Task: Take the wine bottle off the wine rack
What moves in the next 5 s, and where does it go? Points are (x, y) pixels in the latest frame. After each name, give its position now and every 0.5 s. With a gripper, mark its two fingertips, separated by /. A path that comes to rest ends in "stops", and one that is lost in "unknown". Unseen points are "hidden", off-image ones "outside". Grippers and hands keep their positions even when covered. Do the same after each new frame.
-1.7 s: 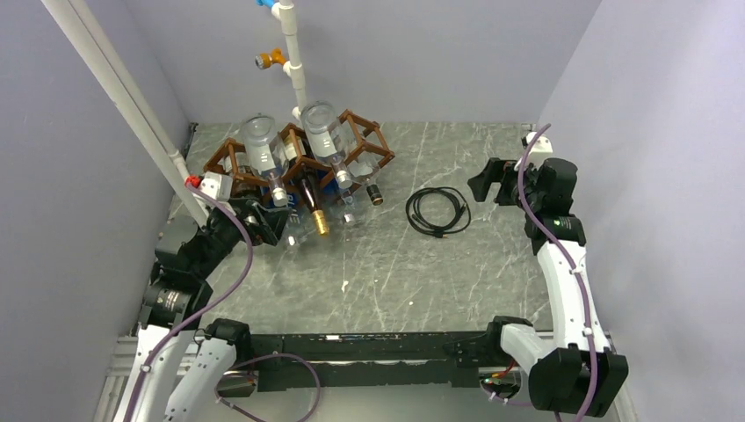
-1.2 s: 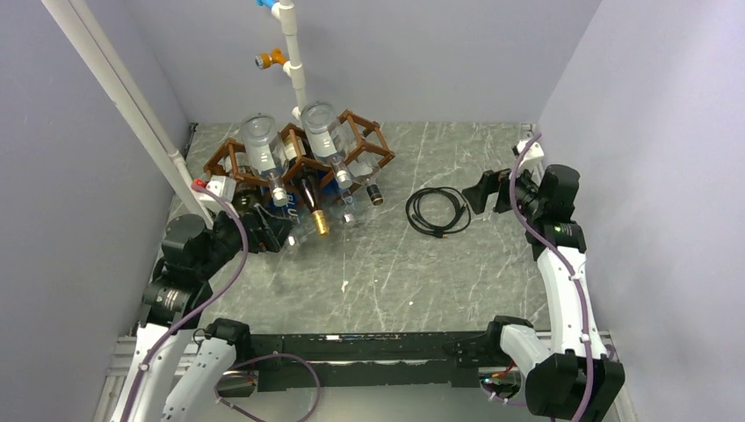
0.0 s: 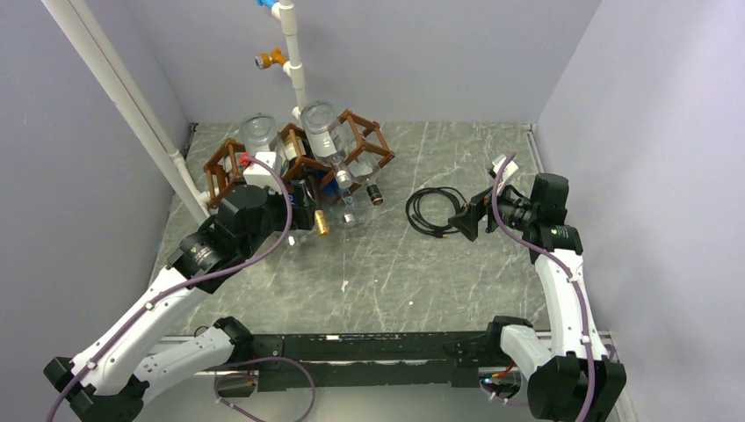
robot's left gripper: (279, 199)/(315, 202) (264, 195)/(302, 193) (254, 190)/(287, 183) (259, 185)/(284, 178) (264, 182)/(284, 176) (268, 183)/(287, 177) (270, 181)/(282, 177) (267, 187)/(279, 183) (267, 191)/(278, 188) stops

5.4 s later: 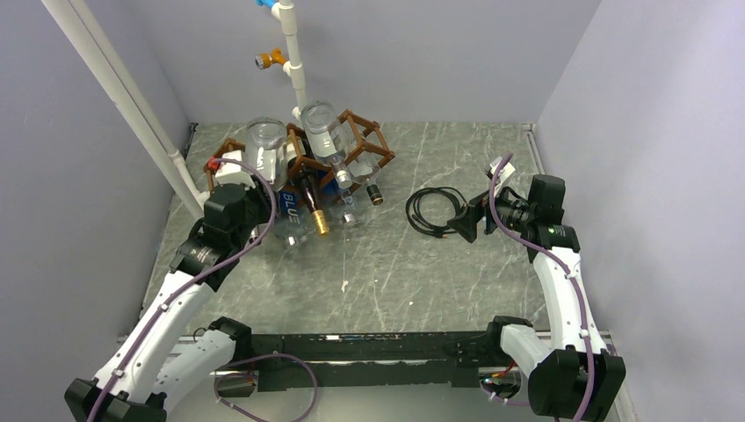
clear glass bottle: (265, 157) (277, 165) (292, 173) (311, 180) (326, 185) (350, 195) (378, 219) (392, 240) (399, 259) (404, 266) (406, 269)
robot's left gripper: (265, 194)/(277, 192) (274, 202)/(285, 200) (286, 210)/(296, 208) (306, 217)/(314, 217) (318, 219)/(325, 218) (338, 224)/(345, 223) (362, 246)/(370, 246) (375, 267)/(385, 267) (379, 277)/(389, 278) (382, 284)/(392, 285) (386, 285)/(396, 286)
robot's right gripper: (448, 221)/(469, 202) (448, 221)/(469, 202) (448, 222)/(469, 202) (448, 222)/(469, 202) (447, 222)/(468, 202) (445, 227)/(464, 204) (445, 244)/(457, 212) (442, 264)/(447, 227) (437, 274)/(439, 237) (433, 277)/(434, 241) (431, 277)/(430, 247)

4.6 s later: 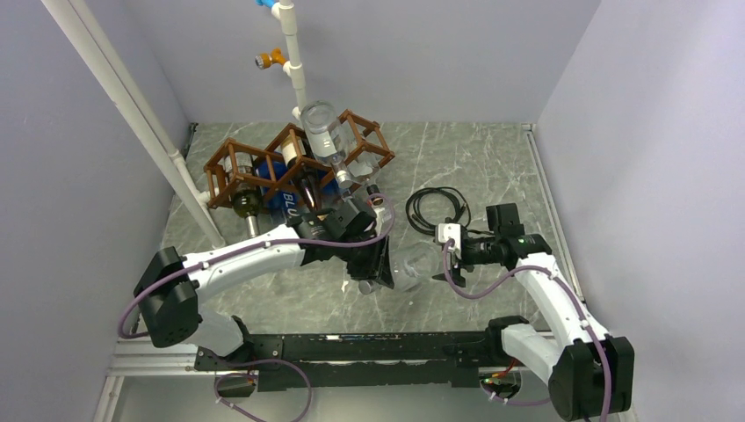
robot's left gripper: (383, 285)/(393, 285) (386, 286)/(396, 287) (386, 288)/(397, 288) (395, 284)/(412, 283) (398, 279)/(417, 277) (397, 275)/(416, 274) (401, 272)/(420, 272) (402, 269)/(421, 270) (397, 266)/(415, 270) (364, 233)/(382, 253) (316, 214)/(342, 240)
robot's right gripper: (433, 277)/(433, 242) (430, 278)/(429, 250) (429, 279)/(427, 252) (429, 278)/(428, 253) (429, 279)/(427, 253) (428, 282)/(426, 253) (428, 284)/(426, 255) (429, 288)/(428, 258) (432, 282)/(433, 251) (434, 276)/(434, 242) (434, 268)/(431, 231)

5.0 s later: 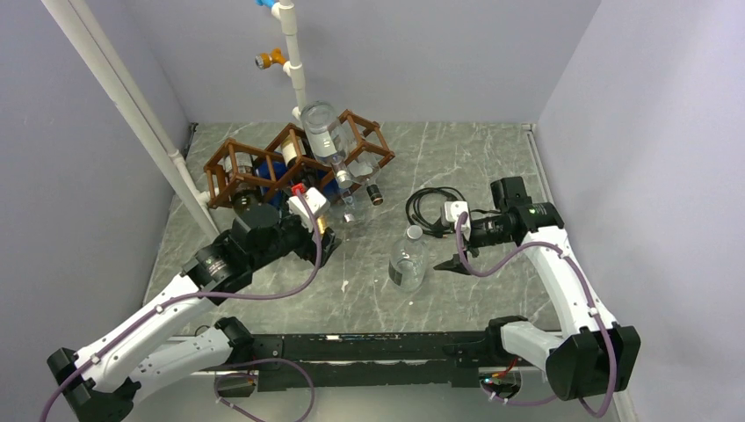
clear glass bottle: (407, 262) (407, 262) (407, 262) (407, 262) (407, 262) (408, 262) (419, 253) (429, 234) (429, 201) (425, 165) (421, 146)
robot's left gripper: (314, 213)/(340, 240) (301, 207)/(330, 232) (298, 206)/(328, 231) (297, 206)/(327, 230) (297, 205)/(326, 230) (296, 205)/(326, 230) (296, 205)/(326, 229) (295, 205)/(325, 229) (293, 204)/(324, 228) (291, 203)/(322, 226) (286, 202)/(318, 223)
robot's right gripper: (434, 267)/(430, 230) (421, 263)/(413, 226) (408, 263)/(399, 232) (405, 259)/(399, 236) (404, 255)/(401, 241) (405, 255)/(402, 243) (415, 246)/(414, 234) (426, 224)/(426, 212) (428, 185)/(431, 175) (420, 142)/(426, 135) (419, 122)/(427, 117)

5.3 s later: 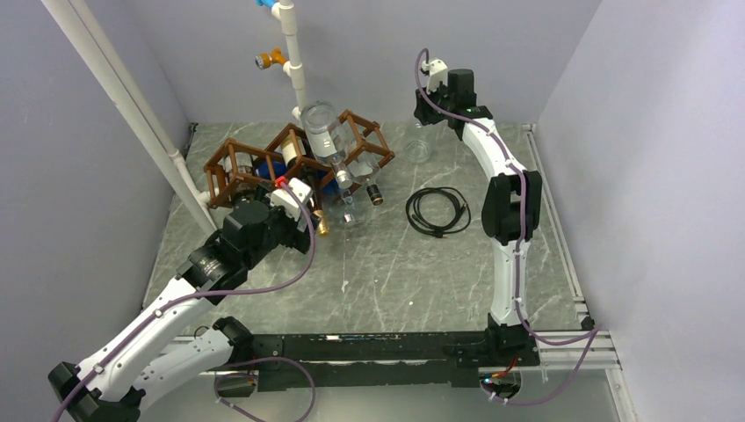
robot's left gripper: (284, 201)/(316, 222) (283, 201)/(315, 222) (280, 201)/(313, 222) (283, 206)/(315, 227) (288, 224)/(320, 230) (293, 227)/(324, 224) (291, 206)/(322, 196) (305, 180)/(339, 166) (316, 172)/(351, 160) stops
robot's right gripper: (414, 114)/(423, 110) (407, 107)/(430, 95) (430, 123)/(456, 104) (440, 201)/(463, 175) (448, 207)/(470, 181) (453, 205)/(475, 185) stops

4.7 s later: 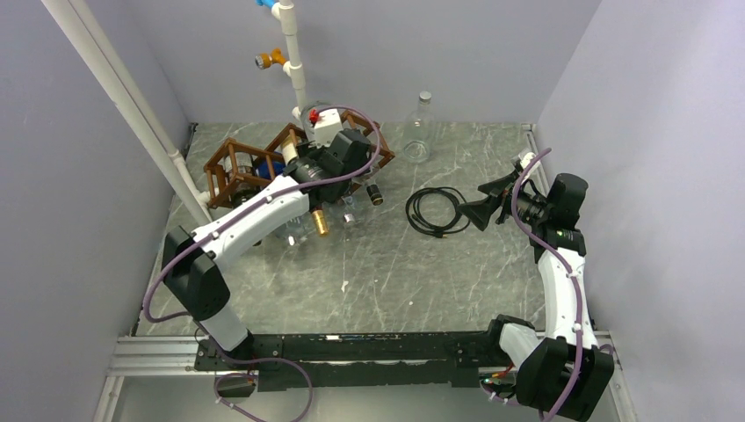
clear glass bottle: (326, 139) (326, 139) (326, 139) (326, 139) (327, 138) (329, 139) (331, 142) (327, 144) (327, 148) (334, 162) (343, 179)
robot's left gripper: (319, 167)/(354, 159) (317, 167)/(350, 157) (319, 167)/(350, 157) (322, 169)/(350, 160) (330, 168)/(345, 163) (332, 169)/(343, 165) (328, 177)/(340, 175) (324, 179)/(336, 177) (323, 184)/(334, 183) (327, 197)/(338, 196) (335, 211)/(346, 211)

